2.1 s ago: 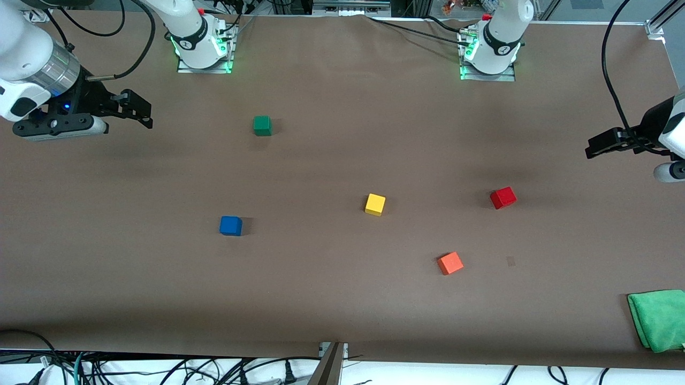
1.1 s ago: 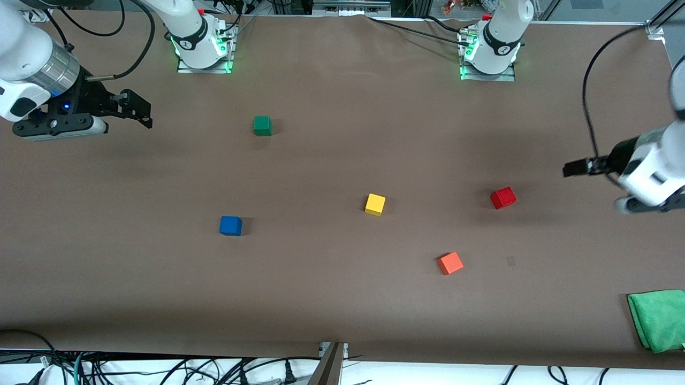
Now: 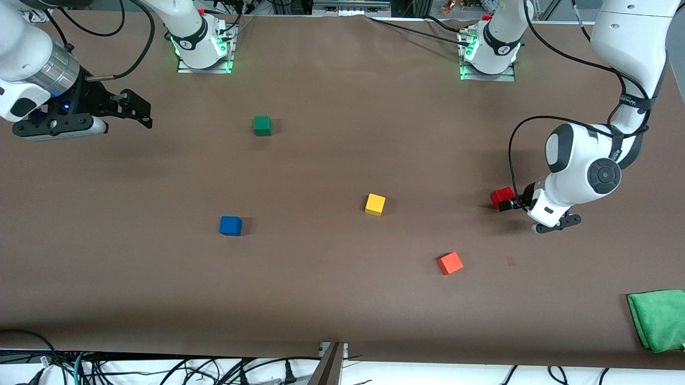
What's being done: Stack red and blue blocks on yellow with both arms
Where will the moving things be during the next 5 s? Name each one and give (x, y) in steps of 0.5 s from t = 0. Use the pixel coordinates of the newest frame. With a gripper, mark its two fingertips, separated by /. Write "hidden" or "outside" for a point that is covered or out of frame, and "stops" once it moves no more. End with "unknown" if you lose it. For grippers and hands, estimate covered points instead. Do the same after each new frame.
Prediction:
red block: (503, 198) (501, 199) (496, 200) (452, 196) hidden (376, 199) (376, 200) hidden hidden (376, 200) (376, 200)
robot's left gripper: (501, 208)/(527, 201) (498, 207)/(519, 200) (495, 207)/(510, 203) (435, 199)/(454, 201) (382, 199)/(399, 204) (369, 199)/(386, 204) (364, 198)/(381, 203) (364, 201)/(381, 206) (362, 208)/(392, 215) (414, 222)/(450, 225) (525, 201)/(567, 197)
robot's right gripper: (109, 130)/(149, 125) (109, 129)/(149, 124) (109, 128)/(149, 124) (109, 128)/(148, 124) (108, 128)/(148, 124) (106, 128)/(147, 124) (106, 128)/(146, 124) (109, 128)/(150, 123) (161, 146)/(200, 145) (203, 186)/(239, 186) (201, 222)/(231, 226)

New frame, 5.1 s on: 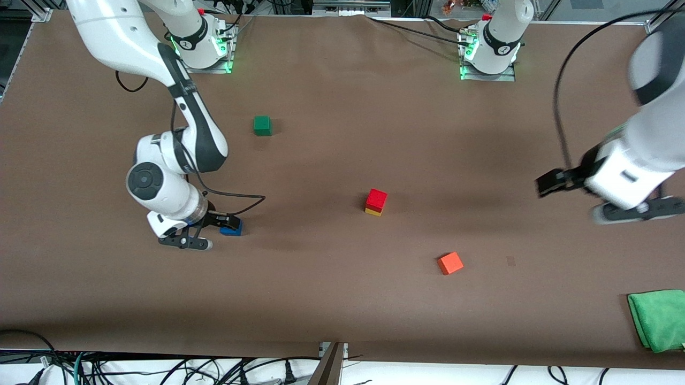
blue block: (231, 226) (231, 226) (233, 223) (253, 214) (295, 206) (338, 199) (377, 192) stops
robot's left gripper: (542, 192)/(585, 187) (590, 158)/(634, 151) (588, 157)/(631, 150) stops
robot's right gripper: (205, 223)/(233, 227) (213, 222)/(238, 226) (220, 223)/(236, 226) (243, 209)/(261, 212) (328, 184)/(345, 191) (365, 179)/(382, 186) (368, 184)/(384, 190) (369, 187)/(385, 193) (363, 185)/(390, 195) (337, 191)/(367, 204) (233, 191)/(268, 200)

